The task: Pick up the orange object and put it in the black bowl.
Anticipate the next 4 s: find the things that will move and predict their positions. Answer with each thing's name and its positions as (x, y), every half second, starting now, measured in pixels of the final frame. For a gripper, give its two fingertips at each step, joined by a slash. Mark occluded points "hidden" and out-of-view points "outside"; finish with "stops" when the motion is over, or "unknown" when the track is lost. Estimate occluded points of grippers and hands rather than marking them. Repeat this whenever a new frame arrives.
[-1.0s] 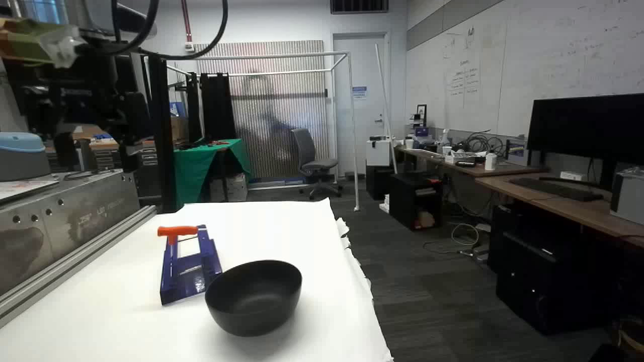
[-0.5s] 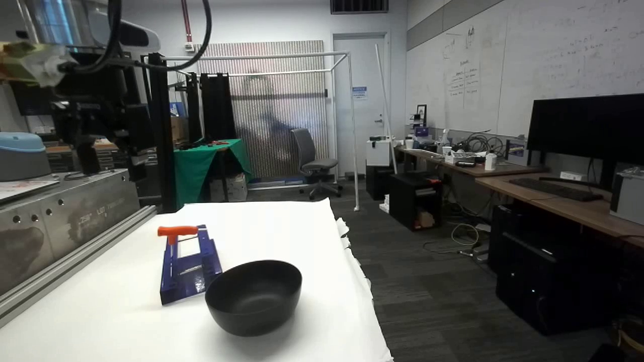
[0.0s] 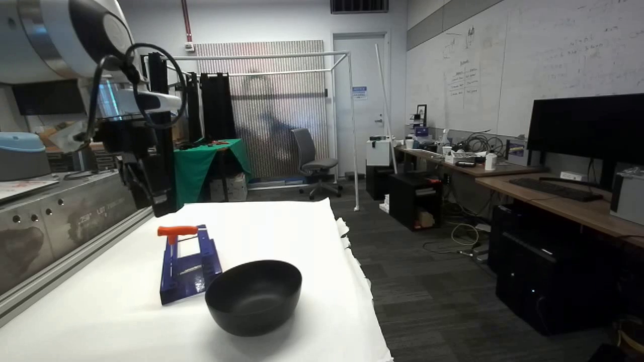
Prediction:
orange T-handle hex key: (175, 241) (175, 241) (172, 237) (169, 232) (163, 215) (169, 189) (212, 234) (228, 262) (238, 279)
gripper: (163, 214)/(144, 208) (167, 229)/(161, 221) (173, 230)/(171, 225) (173, 227)/(172, 225) (163, 208)/(162, 206) (170, 174)/(170, 173) (211, 221)/(211, 222) (227, 251)/(227, 253) (231, 245)/(232, 248)

